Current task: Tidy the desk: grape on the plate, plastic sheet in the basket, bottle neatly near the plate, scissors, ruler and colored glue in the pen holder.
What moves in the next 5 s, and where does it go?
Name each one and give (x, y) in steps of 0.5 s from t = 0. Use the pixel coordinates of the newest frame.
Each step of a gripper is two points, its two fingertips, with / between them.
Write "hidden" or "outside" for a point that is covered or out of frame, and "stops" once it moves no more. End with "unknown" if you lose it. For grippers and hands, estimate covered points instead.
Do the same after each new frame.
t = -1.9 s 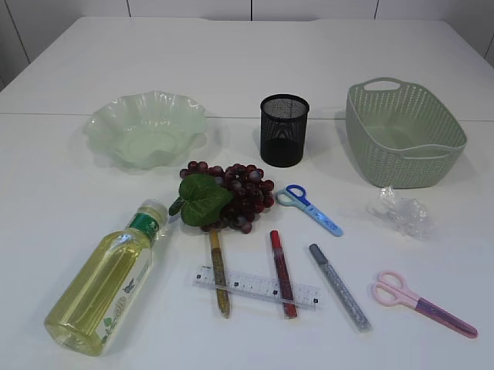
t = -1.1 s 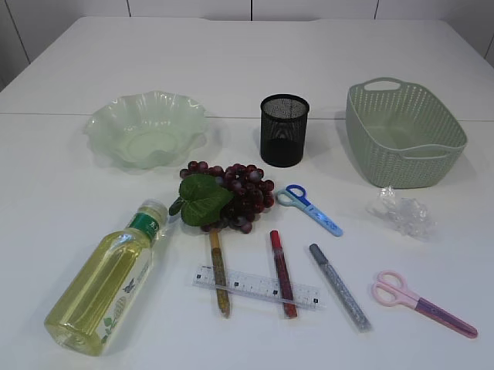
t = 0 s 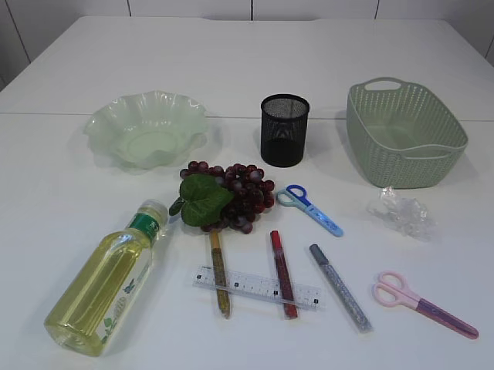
robot's left gripper: outside outside outside (121, 114)/(153, 115) (189, 101)/(217, 99) (229, 155)/(255, 155) (237, 168)/(274, 170) (236, 177)/(271, 181) (235, 192)/(270, 196) (241, 192)/(263, 195) (248, 191)/(255, 192)

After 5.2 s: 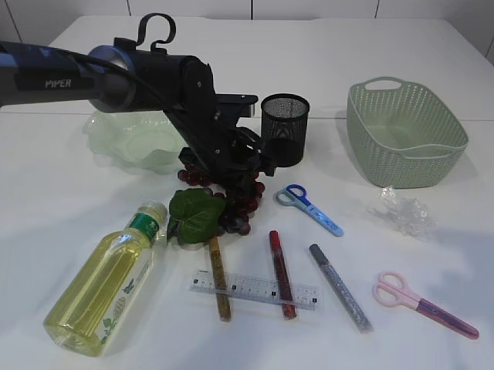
bunch of purple grapes with green leaf: (218, 204) (215, 195) (215, 168) (207, 127) (170, 105) (133, 82) (130, 89) (145, 112) (155, 126) stops
robot's left gripper: (249, 191)/(254, 191) (250, 178)/(253, 179) (248, 141)/(251, 141) (241, 90)/(245, 91) (178, 13)/(181, 13) outside (147, 68)/(153, 68) (138, 85)/(167, 84) (119, 97)/(148, 95) (93, 92)/(123, 92) (64, 96)/(97, 98)
robot's right gripper: outside outside outside outside outside outside outside outside outside outside (490, 176)/outside

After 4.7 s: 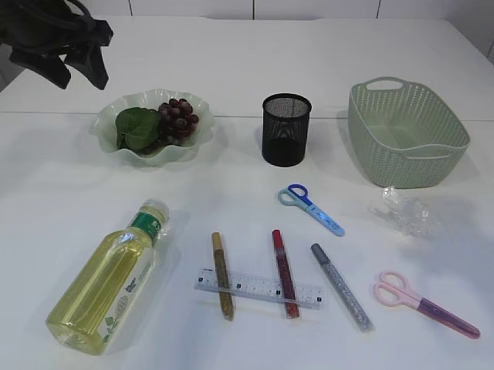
crumpled clear plastic sheet: (404, 214) (404, 214) (404, 214) (404, 214) (408, 216) (413, 219) (410, 218) (415, 201) (420, 183) (428, 144) (431, 110)
robot's left gripper: (78, 80)/(110, 81) (48, 112)/(82, 114) outside/(32, 177) outside/(20, 185) outside/(17, 183) outside/(18, 182) outside/(18, 181) outside/(18, 181) outside/(19, 181) outside/(23, 181) outside/(30, 181)
robot's right gripper: outside (451, 183)/outside (410, 207)/(445, 192) (399, 216)/(433, 196) (393, 229)/(424, 209) (390, 223)/(419, 205) (391, 224)/(414, 209) (399, 222)/(409, 215) (410, 202)/(420, 197) (412, 130)/(425, 126) (427, 99)/(440, 96)

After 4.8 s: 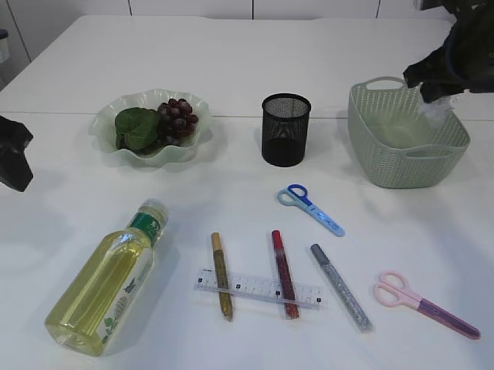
crumpled clear plastic sheet: (436, 106) (422, 121) (407, 136) (404, 140) stops
bottle of yellow tea: (107, 282) (107, 282) (107, 282) (107, 282) (107, 282) (107, 282) (107, 282) (107, 282) (106, 282) (111, 271) (119, 255)
robot's left gripper: outside/(26, 181) outside/(36, 181) outside/(36, 186) outside/(35, 186) (35, 197)/(70, 201) (68, 232)/(108, 244) (78, 265)/(126, 280) (88, 276)/(134, 289) (88, 286)/(131, 300) (94, 287)/(126, 297) (110, 272)/(140, 281)
robot's right gripper: (425, 97)/(438, 93) (416, 110)/(441, 103) (412, 106)/(448, 98) (439, 117)/(480, 113) (472, 180)/outside outside stops

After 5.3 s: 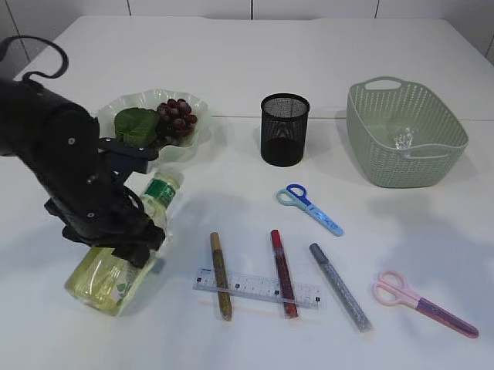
bottle of yellow tea: (123, 246) (100, 211) (99, 161) (103, 129) (112, 138) (127, 151) (136, 160) stops
robot's left gripper: (115, 252)/(144, 262) (94, 227)/(123, 238) (99, 167)/(126, 174) (104, 136)/(131, 141) (119, 151)/(145, 156) (132, 177)/(156, 182) (136, 170)/(164, 175) (132, 169)/(167, 176) (120, 119)/(159, 126) (88, 61)/(126, 66) (36, 131)/(72, 129)

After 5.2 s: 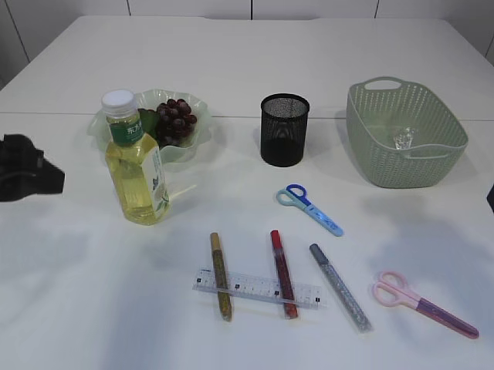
robot's left gripper: (23, 184)/(61, 182) outside outside outside outside outside outside outside stops
robot's right gripper: outside (490, 207)/outside (446, 192)/(488, 182) (334, 203)/(364, 180) (313, 188)/(341, 165) (302, 166)/(328, 146) (309, 191)/(333, 176) (301, 206)/(323, 191) (295, 211)/(317, 196) (294, 213)/(315, 199) (294, 219)/(315, 205)

